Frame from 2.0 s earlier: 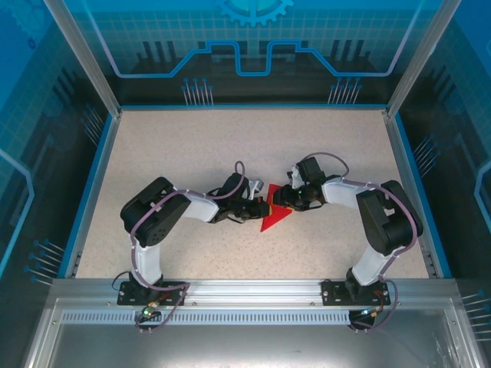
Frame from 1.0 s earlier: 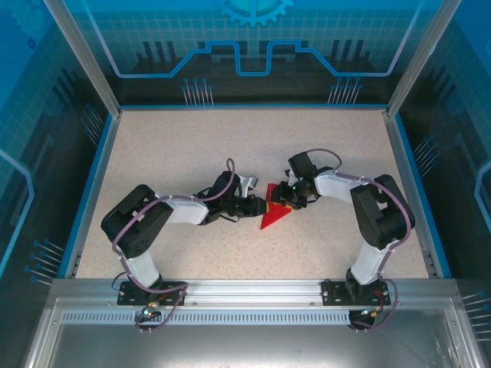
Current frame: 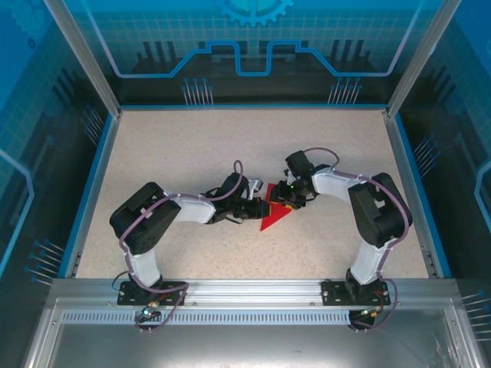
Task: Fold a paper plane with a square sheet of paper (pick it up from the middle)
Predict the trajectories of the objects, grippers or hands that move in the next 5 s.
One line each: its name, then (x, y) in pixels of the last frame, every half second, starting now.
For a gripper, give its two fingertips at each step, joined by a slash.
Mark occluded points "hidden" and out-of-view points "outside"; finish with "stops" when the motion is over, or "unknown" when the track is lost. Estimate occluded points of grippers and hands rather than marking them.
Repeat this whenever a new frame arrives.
robot's right gripper: (273, 202)/(284, 206) (273, 203)/(284, 206) (274, 203)/(284, 206) (275, 205)/(285, 207) (275, 205)/(285, 207) (274, 205)/(285, 208) (274, 205)/(285, 208) (275, 205)/(285, 208) (275, 205)/(285, 208) (274, 201)/(285, 203) (271, 202)/(272, 203)

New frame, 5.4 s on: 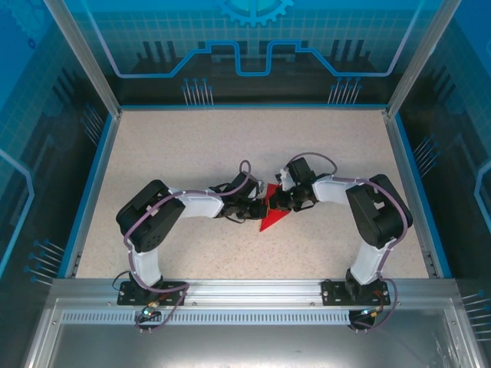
red folded paper: (276, 204) (276, 204) (276, 203) (276, 204) (278, 203) (285, 197) (290, 196) stops
robot's left gripper: (265, 215)/(265, 215) (265, 214)/(265, 214) (267, 208)/(267, 208) (266, 213)/(266, 213) (266, 214)/(266, 214) (266, 214)/(266, 214) (266, 213)/(266, 213) (276, 204)/(281, 204) (277, 210)/(282, 210) (280, 208)/(285, 208) (283, 208)/(284, 208)
robot's right gripper: (270, 207)/(270, 207) (270, 208)/(270, 208) (271, 208)/(271, 208) (270, 208)/(271, 208) (271, 207)/(271, 207) (290, 194)/(290, 194) (283, 199)/(283, 199) (287, 196)/(287, 196) stops

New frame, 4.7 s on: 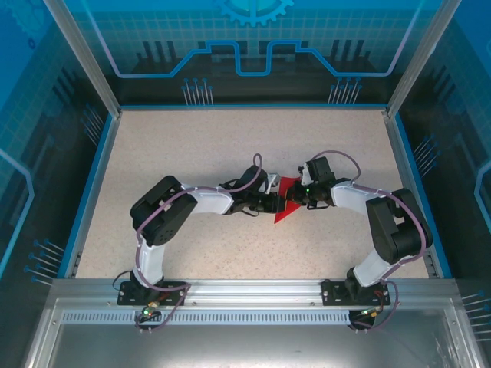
red folded paper: (290, 196) (290, 197) (287, 203) stops
robot's left gripper: (281, 207)/(285, 207) (282, 209)/(282, 209) (274, 215)/(274, 215) (271, 216)/(274, 216) (271, 212)/(274, 212) (275, 212)/(278, 212) stops
robot's right gripper: (287, 197)/(287, 197) (288, 198)/(288, 198) (280, 204)/(280, 204) (279, 206)/(279, 206) (281, 207)/(281, 207) (282, 207)/(282, 207) (282, 207)/(282, 207) (283, 208)/(283, 208) (283, 208)/(283, 208) (283, 207)/(283, 207) (282, 203)/(282, 203)

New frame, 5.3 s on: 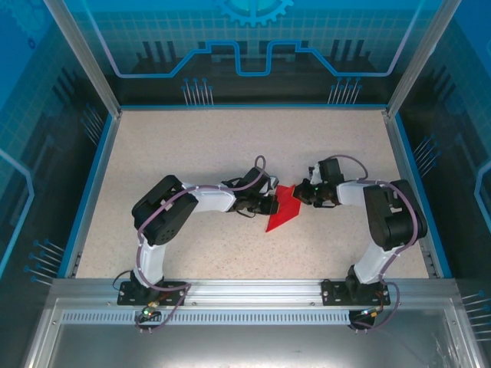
red folded paper: (285, 205) (285, 206) (284, 207) (283, 208) (280, 209) (276, 212) stops
robot's left gripper: (276, 210)/(276, 210) (275, 211)/(275, 211) (275, 211)/(275, 211) (274, 212)/(274, 212) (268, 214)/(268, 214) (266, 215)/(266, 215) (270, 212)/(276, 213) (271, 223)/(276, 223) (267, 225)/(272, 225) (264, 228)/(269, 228) (261, 230)/(265, 230)
robot's right gripper: (293, 195)/(293, 195) (293, 186)/(293, 186) (284, 197)/(284, 197) (298, 182)/(298, 182) (282, 189)/(282, 189) (275, 205)/(275, 205) stops

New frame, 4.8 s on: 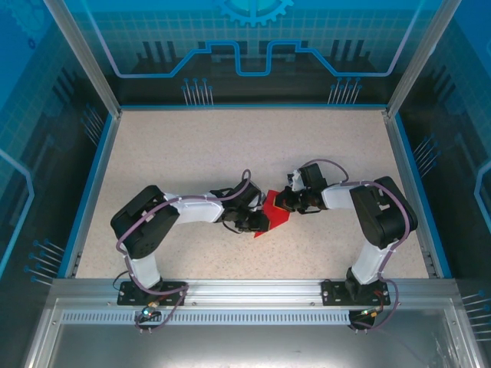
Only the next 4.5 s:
robot's left gripper: (262, 230)/(266, 230) (260, 231)/(264, 231) (255, 234)/(260, 234) (255, 234)/(259, 234) (254, 236)/(255, 236) (254, 232)/(254, 232) (259, 230)/(260, 230) stops
robot's right gripper: (275, 205)/(275, 205) (275, 205)/(275, 205) (275, 205)/(275, 205) (275, 205)/(275, 205) (275, 205)/(275, 205) (275, 205)/(275, 205) (275, 205)/(275, 205) (276, 201)/(276, 201) (266, 217)/(266, 217) (263, 221)/(263, 221)

